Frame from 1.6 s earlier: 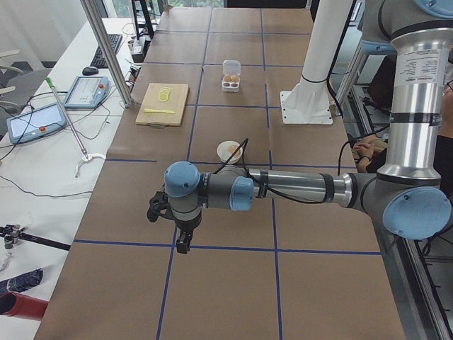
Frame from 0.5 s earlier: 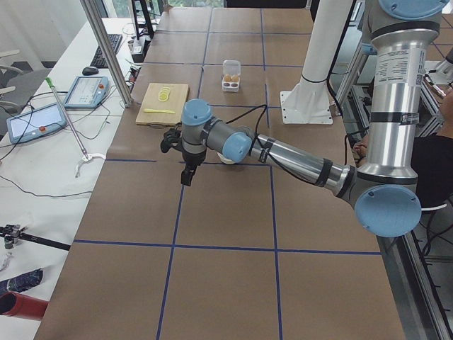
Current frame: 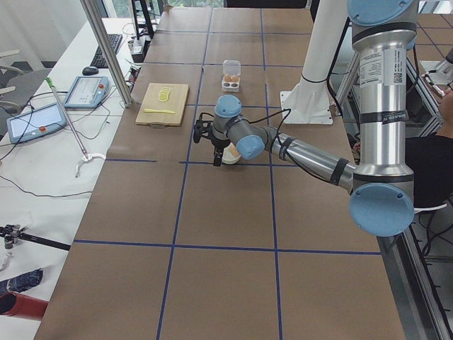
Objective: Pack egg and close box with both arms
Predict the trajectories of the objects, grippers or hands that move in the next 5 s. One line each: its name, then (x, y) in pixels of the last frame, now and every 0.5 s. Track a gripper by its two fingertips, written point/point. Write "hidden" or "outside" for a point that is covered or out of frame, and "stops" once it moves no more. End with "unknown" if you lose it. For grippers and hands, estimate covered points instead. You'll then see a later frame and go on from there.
brown egg: (235, 150) (235, 150) (235, 150) (235, 150) (235, 150) (235, 150) (235, 150) (236, 150) (236, 150) (236, 150) (234, 140)
robot's left gripper: (217, 165)/(219, 146) (230, 159)/(229, 142) (226, 152)/(226, 138) (225, 153)/(225, 141) (226, 156)/(226, 144) (230, 157)/(230, 146) (234, 157)/(234, 146) stops

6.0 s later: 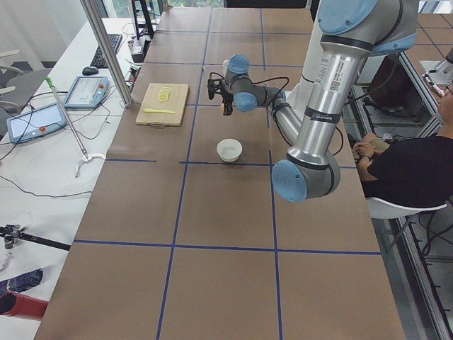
brown egg: (227, 111) (228, 98) (228, 85) (228, 80) (228, 80) hidden hidden hidden (227, 84) hidden hidden
robot's left gripper: (225, 116)/(225, 105) (232, 91)/(230, 80) (235, 83)/(233, 73) (232, 82)/(231, 71) (232, 83)/(231, 73) (232, 84)/(230, 69) (228, 87)/(225, 72) (223, 90)/(222, 75) (210, 91)/(209, 75) (200, 96)/(200, 80) (192, 106)/(193, 90)
robot's right gripper: (228, 3)/outside (228, 3)/outside (229, 3)/outside (229, 4)/outside (230, 4)/outside (230, 4)/outside (228, 3)/outside (226, 11)/(228, 7) (227, 34)/(230, 32) (235, 51)/(236, 49) (236, 64)/(236, 64)

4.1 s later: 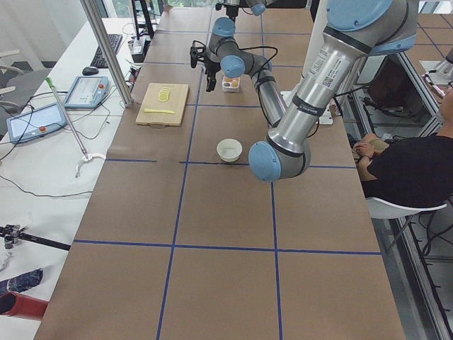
robot's left gripper: (208, 92)/(207, 76) (198, 97)/(198, 81) (191, 108)/(193, 92) (190, 115)/(193, 100) (185, 131)/(190, 116) (171, 157)/(180, 142) (158, 200)/(171, 182) (168, 232)/(180, 210) (181, 248)/(191, 224) (187, 253)/(195, 229) (188, 252)/(196, 228)
robot's right gripper: (229, 39)/(231, 36) (236, 54)/(236, 52) (235, 68)/(235, 68) (232, 78)/(232, 78) (228, 75)/(229, 72) (212, 51)/(214, 44) (213, 18)/(212, 11) (221, 5)/outside (223, 4)/outside stops

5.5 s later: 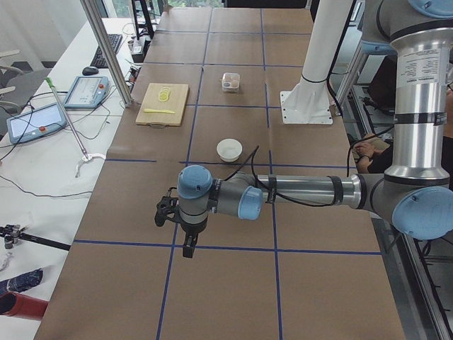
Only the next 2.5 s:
robot's left gripper: (190, 254)/(197, 229) (192, 248)/(198, 224) (194, 243)/(200, 218) stops

